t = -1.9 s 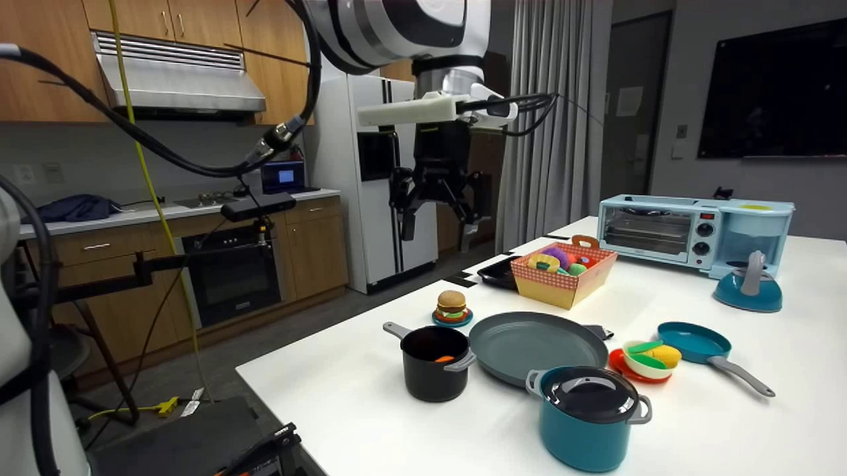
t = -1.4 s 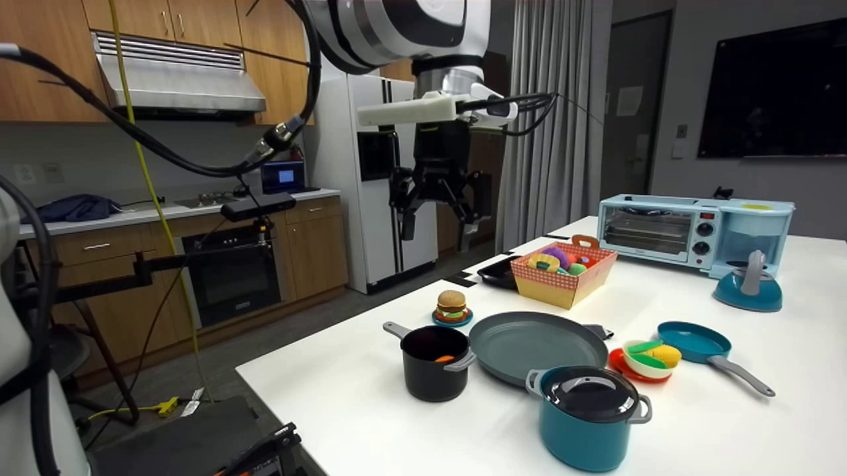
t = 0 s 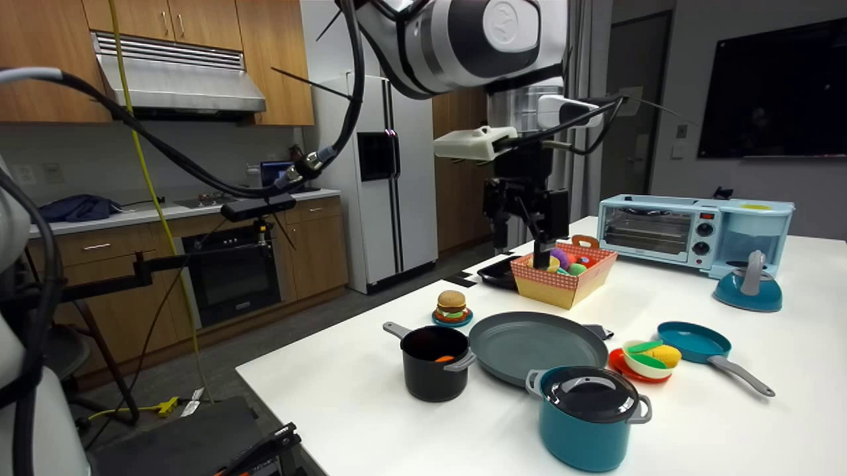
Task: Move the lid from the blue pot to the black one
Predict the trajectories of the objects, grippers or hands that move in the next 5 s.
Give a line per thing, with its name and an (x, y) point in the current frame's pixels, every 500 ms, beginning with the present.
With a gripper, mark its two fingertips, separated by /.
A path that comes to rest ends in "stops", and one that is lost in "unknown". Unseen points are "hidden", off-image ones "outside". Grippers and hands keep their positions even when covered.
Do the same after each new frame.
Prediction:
gripper: (541, 267)/(503, 249) (560, 282)/(540, 257) (586, 310)/(580, 281) (579, 328)/(581, 299) (584, 360)/(589, 328) (588, 386)/(594, 352) (594, 396)/(596, 362) (604, 399)/(592, 364) (594, 402)/(585, 372) (591, 395)/(588, 386) (588, 387)/(586, 380)

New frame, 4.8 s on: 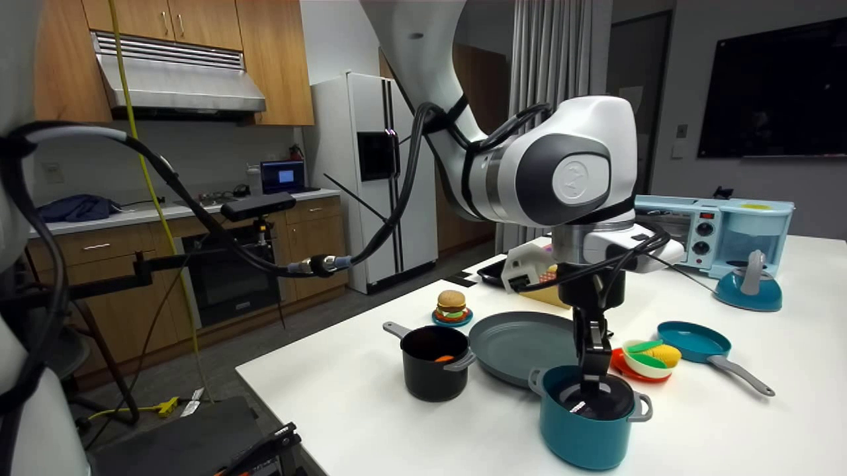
glass pot lid: (593, 399) (577, 353) (552, 284) (510, 281) (469, 281) (438, 302) (418, 314) (422, 320) (446, 316) (451, 314) (449, 323)
gripper: (590, 394)/(588, 387) (585, 349)/(584, 343) (553, 279)/(551, 275) (508, 264)/(507, 261) (473, 275)/(473, 271) (439, 297)/(440, 293) (418, 308)/(421, 303) (421, 314)/(424, 309) (446, 311)/(449, 306) (451, 309)/(454, 303) (451, 319)/(454, 314)

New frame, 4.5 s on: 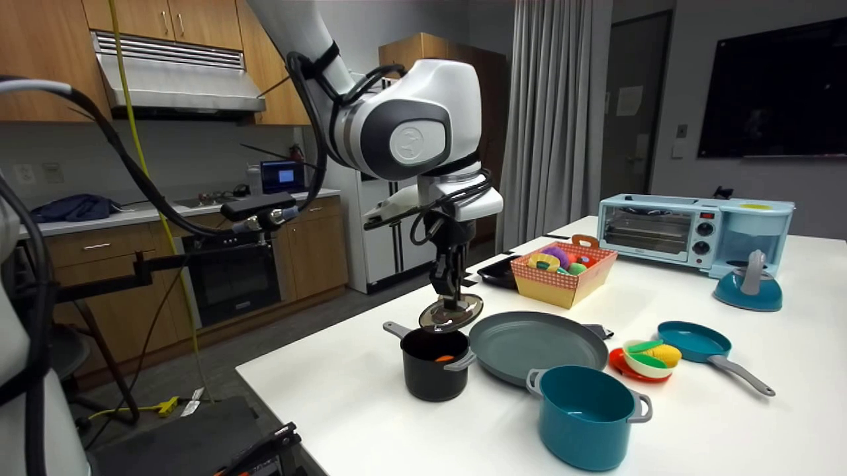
glass pot lid: (451, 313) (449, 322) (443, 331) (438, 337) stops
gripper: (452, 308)/(454, 303) (452, 319)/(454, 314) (446, 326)/(448, 321) (441, 330)/(444, 325) (436, 337)/(443, 325) (430, 339)/(447, 313) (430, 327)/(441, 299) (430, 303)/(431, 278) (422, 277)/(412, 261) (440, 264)/(417, 251) (439, 266)/(416, 253)

